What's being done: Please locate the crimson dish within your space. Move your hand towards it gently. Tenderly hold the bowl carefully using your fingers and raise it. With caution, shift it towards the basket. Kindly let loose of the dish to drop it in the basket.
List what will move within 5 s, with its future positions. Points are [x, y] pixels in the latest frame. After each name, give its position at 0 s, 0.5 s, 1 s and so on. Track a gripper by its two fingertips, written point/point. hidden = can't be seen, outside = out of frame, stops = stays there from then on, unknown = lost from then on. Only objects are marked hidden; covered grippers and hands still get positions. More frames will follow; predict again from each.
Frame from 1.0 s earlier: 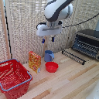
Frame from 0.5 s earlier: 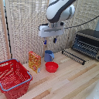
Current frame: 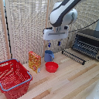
red bowl: [52, 67] [52, 67] [52, 67] [52, 67] [52, 67] [52, 67] [54, 61] [54, 54] [50, 49] [44, 46] [32, 48]
gripper: [58, 45]/[50, 46] [61, 51]/[53, 52] [63, 58]/[55, 59] [63, 64]/[55, 65] [62, 67]/[56, 68] [59, 67]/[58, 67] [60, 62]/[60, 62] [65, 51]/[65, 51] [61, 46]/[61, 46] [51, 46]/[51, 46] [40, 47]/[40, 47]

